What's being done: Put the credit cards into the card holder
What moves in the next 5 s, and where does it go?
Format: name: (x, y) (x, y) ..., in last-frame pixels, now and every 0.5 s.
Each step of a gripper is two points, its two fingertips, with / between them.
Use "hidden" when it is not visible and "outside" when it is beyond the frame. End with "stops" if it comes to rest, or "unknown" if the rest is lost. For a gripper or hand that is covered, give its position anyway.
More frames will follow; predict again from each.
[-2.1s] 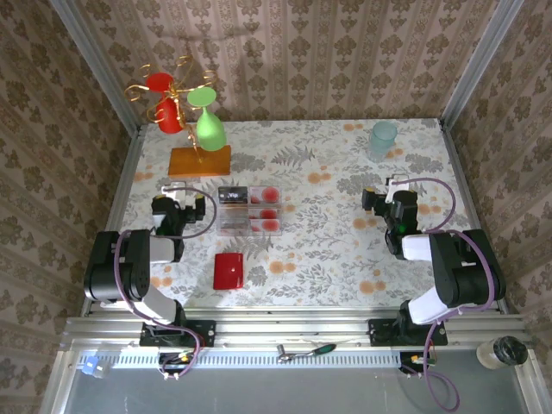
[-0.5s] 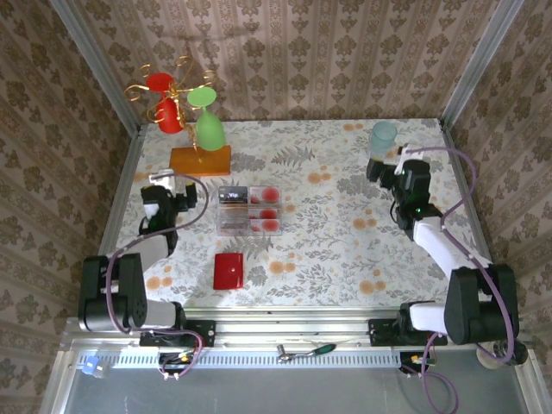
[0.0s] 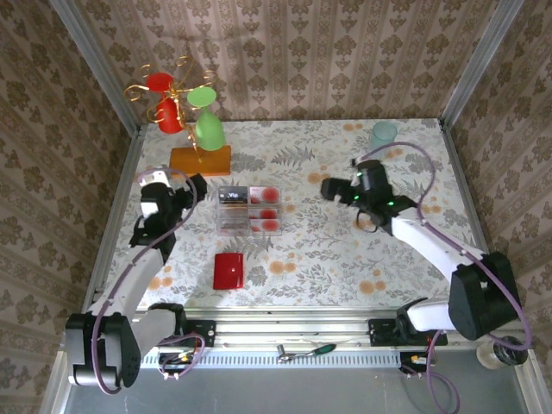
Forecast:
clear acrylic card stand with cards: (249, 210) (249, 210) (249, 210) (258, 205) (279, 192) (285, 194) (291, 190) (295, 187) stops
robot's left gripper: (170, 189)/(197, 177) (199, 209)/(222, 199) (209, 207)/(231, 198) (224, 197)/(246, 189) (247, 184)/(269, 177) (254, 184)/(277, 179) (257, 184)/(279, 179) (262, 180)/(284, 174) (241, 169)/(263, 161) (220, 187)/(245, 178) (205, 198)/(230, 189)
robot's right gripper: (327, 185)/(355, 189) (284, 239)/(310, 229) (282, 236)/(308, 226) (296, 221)/(323, 215) (316, 208)/(343, 208) (321, 216)/(350, 216) (318, 220)/(345, 220) (326, 210)/(353, 213) (321, 225)/(344, 230) (263, 254)/(275, 256) (240, 267)/(249, 269)

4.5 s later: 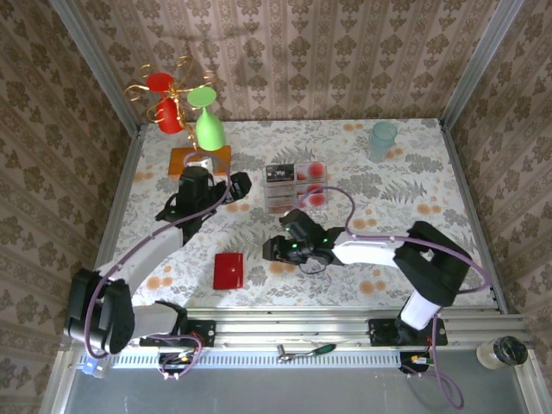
red card holder wallet: (229, 271) (232, 266) (235, 262) (238, 257) (268, 224) (285, 204) stops
robot's left gripper: (221, 186)/(246, 178) (205, 198)/(230, 189) (203, 198)/(229, 189) (208, 200)/(233, 191) (241, 197)/(261, 190) (266, 188)/(280, 182) (277, 186)/(284, 181) (282, 184)/(283, 183) (278, 183)/(279, 183) stops
robot's right gripper: (264, 254)/(276, 256) (241, 267)/(250, 269) (232, 268)/(239, 270) (248, 254)/(249, 255) (295, 201)/(295, 201) (297, 203)/(298, 203) (298, 201)/(298, 201) (299, 201)/(300, 201) (300, 196)/(312, 200) (276, 202)/(294, 200) (306, 208)/(306, 208)

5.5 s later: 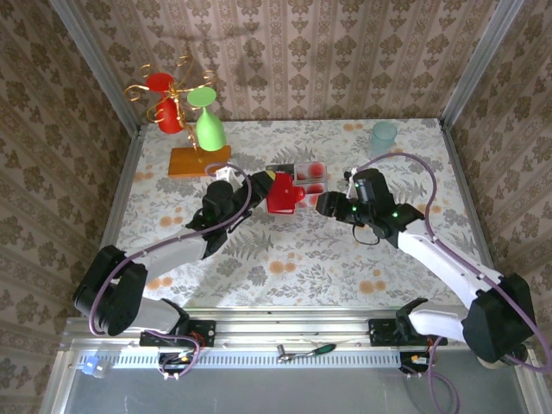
red card holder wallet: (283, 193) (279, 173) (283, 171) (286, 170) (289, 171) (290, 184) (294, 206) (297, 214) (299, 221) (298, 232) (291, 241)
robot's left gripper: (272, 175)/(273, 174) (264, 156)/(264, 155) (270, 153)/(270, 152) (274, 154)/(274, 152) (274, 154)/(274, 152) (255, 170)/(265, 154) (266, 167)/(297, 168) (277, 189)/(306, 203) (257, 205)/(286, 221) (253, 220)/(280, 234) (247, 228)/(274, 242)
robot's right gripper: (318, 203)/(333, 207) (306, 188)/(313, 197) (302, 177)/(305, 185) (300, 174)/(301, 182) (297, 173)/(297, 173) (298, 188)/(298, 188) (302, 208)/(302, 208) (305, 213)/(305, 214) (312, 220)/(312, 221) (312, 230)/(313, 230) (308, 240)/(308, 241)

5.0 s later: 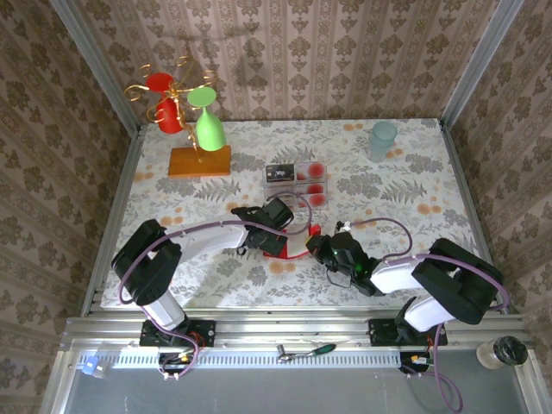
robot's left gripper: (247, 228)/(274, 242) (245, 230)/(271, 244) (244, 229)/(270, 242) (236, 235)/(264, 246) (235, 236)/(263, 245) (256, 209)/(286, 217) (281, 224)/(308, 223) (280, 238)/(304, 234) (267, 240)/(294, 243) (264, 240)/(291, 244) (264, 235)/(291, 239)
robot's right gripper: (308, 240)/(308, 241) (318, 232)/(325, 240) (320, 223)/(324, 225) (304, 234)/(306, 235) (312, 240)/(312, 240) stops

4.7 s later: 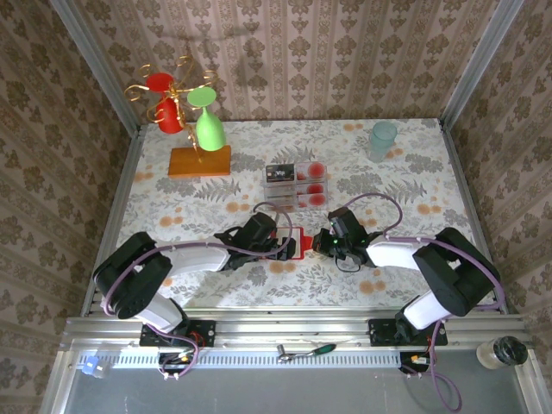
robot's left gripper: (263, 240)/(290, 245) (260, 238)/(288, 243) (259, 238)/(286, 243) (258, 238)/(286, 243) (257, 239)/(284, 244) (257, 240)/(285, 245) (257, 240)/(285, 245) (255, 242)/(283, 246) (252, 242)/(280, 247) (250, 241)/(278, 246) (247, 241)/(275, 244)
robot's right gripper: (314, 244)/(314, 244) (314, 243)/(314, 243) (309, 234)/(309, 234) (311, 235)/(311, 235) (312, 238)/(312, 238) (306, 231)/(307, 231) (295, 231)/(295, 231) (292, 232)/(292, 232) (288, 233)/(288, 234) stops

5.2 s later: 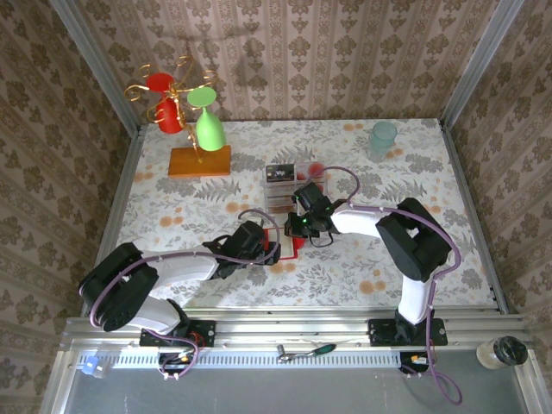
robot's left gripper: (246, 244)/(274, 248) (246, 244)/(274, 247) (247, 244)/(273, 247) (249, 243)/(269, 246) (250, 242)/(270, 244) (249, 242)/(273, 245) (227, 235)/(255, 234) (217, 235)/(244, 230) (218, 238)/(246, 233) (228, 228)/(255, 225) (242, 227)/(270, 228)
robot's right gripper: (287, 232)/(287, 232) (283, 234)/(283, 234) (282, 234)/(282, 234) (279, 233)/(284, 233) (276, 229)/(289, 231) (269, 228)/(280, 230) (254, 227)/(266, 231) (248, 238)/(260, 241) (265, 226)/(277, 228) (297, 228)/(311, 229) (310, 235)/(311, 235)

